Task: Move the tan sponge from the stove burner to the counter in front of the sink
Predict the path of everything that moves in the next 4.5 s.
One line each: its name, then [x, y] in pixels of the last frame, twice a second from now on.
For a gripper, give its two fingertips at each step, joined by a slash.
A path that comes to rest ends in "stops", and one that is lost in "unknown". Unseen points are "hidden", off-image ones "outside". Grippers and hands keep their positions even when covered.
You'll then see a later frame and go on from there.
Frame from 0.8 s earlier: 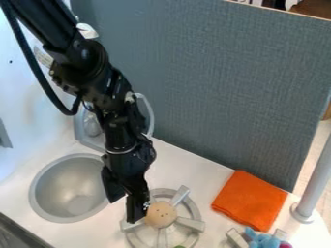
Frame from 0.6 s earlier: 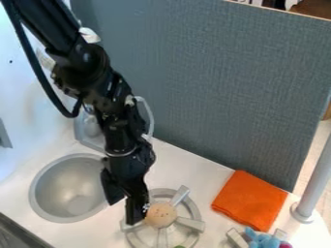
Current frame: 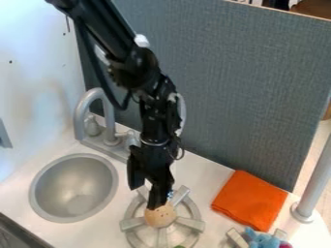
tan sponge: [160, 214] [160, 214] [160, 214] [159, 213] [142, 214] [106, 215] [82, 222] [86, 231] stops
black robot gripper: [135, 187]/[154, 208] [140, 196]/[158, 216] [145, 203]/[162, 221] [148, 208]/[164, 225] [131, 209]/[147, 226] [95, 210]/[111, 227] [71, 218]/[86, 232] [72, 221]/[91, 234] [90, 212]/[112, 228] [125, 198]/[146, 223]

